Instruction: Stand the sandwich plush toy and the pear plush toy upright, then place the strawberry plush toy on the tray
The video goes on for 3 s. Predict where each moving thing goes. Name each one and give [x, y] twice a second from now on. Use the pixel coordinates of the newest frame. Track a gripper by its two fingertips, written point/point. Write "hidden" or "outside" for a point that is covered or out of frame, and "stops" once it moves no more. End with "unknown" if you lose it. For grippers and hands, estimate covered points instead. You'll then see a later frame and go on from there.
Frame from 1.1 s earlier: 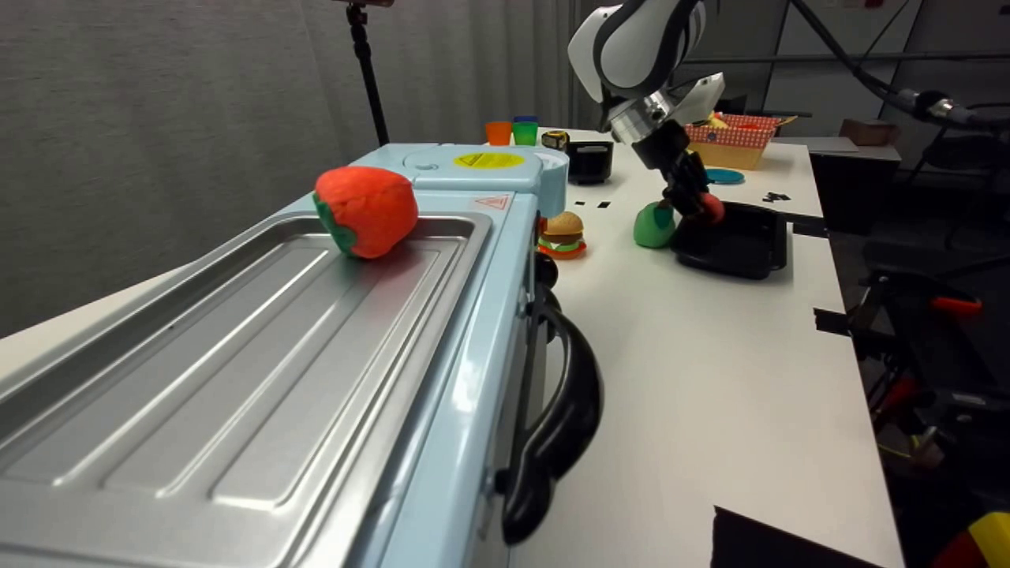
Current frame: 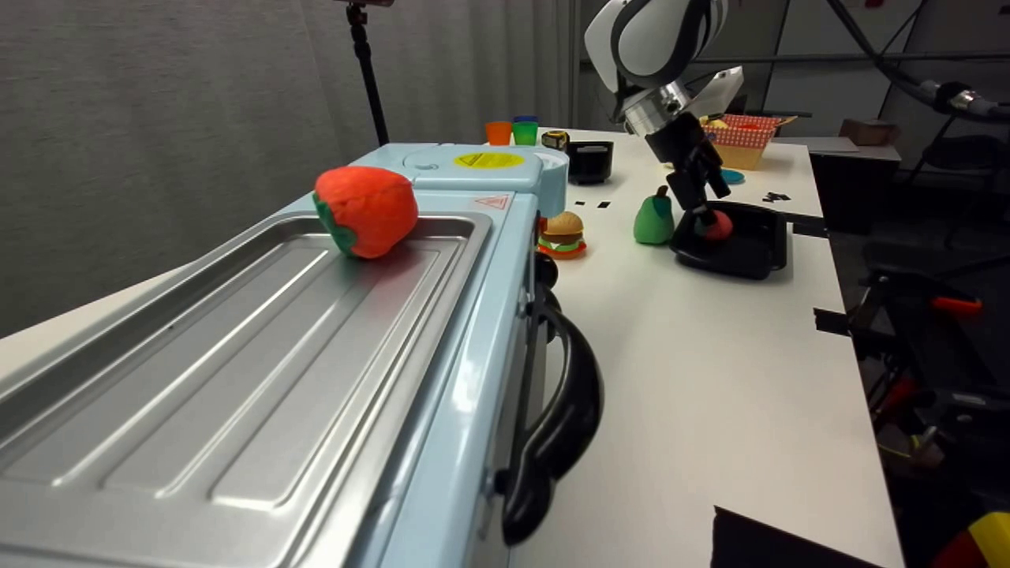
gripper: [725, 195]/[713, 221] [717, 159]/[702, 183] [699, 108]/[681, 130] [670, 69]/[644, 89] [671, 58]/[640, 76] [688, 57]/[655, 74] [688, 57]/[655, 74]

